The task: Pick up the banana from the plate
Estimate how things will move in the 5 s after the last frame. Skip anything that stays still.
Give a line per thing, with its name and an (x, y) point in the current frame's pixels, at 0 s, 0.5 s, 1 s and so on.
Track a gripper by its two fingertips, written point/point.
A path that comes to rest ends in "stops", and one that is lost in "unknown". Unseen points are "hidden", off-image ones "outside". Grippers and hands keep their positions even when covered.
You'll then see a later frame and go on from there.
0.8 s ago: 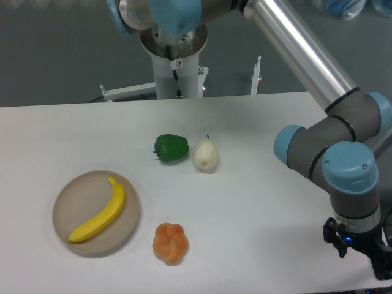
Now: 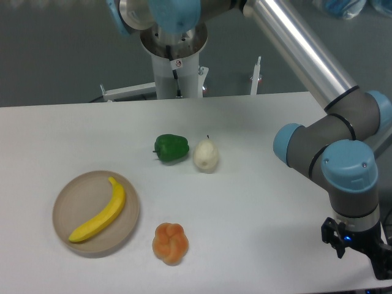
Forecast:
yellow banana: (102, 216) (102, 216) (102, 216) (102, 216) (102, 216) (102, 216) (102, 216) (100, 216) (96, 216) (97, 217) (121, 217)
gripper: (391, 278)/(347, 257) (359, 258)/(315, 242) (270, 220)/(229, 211) (179, 208)/(142, 197) (136, 205)/(106, 190) (125, 211)/(98, 196) (121, 213)/(93, 200) (118, 215)/(91, 201) (108, 213)/(100, 209) (107, 214)/(101, 211) (131, 217)/(125, 214)

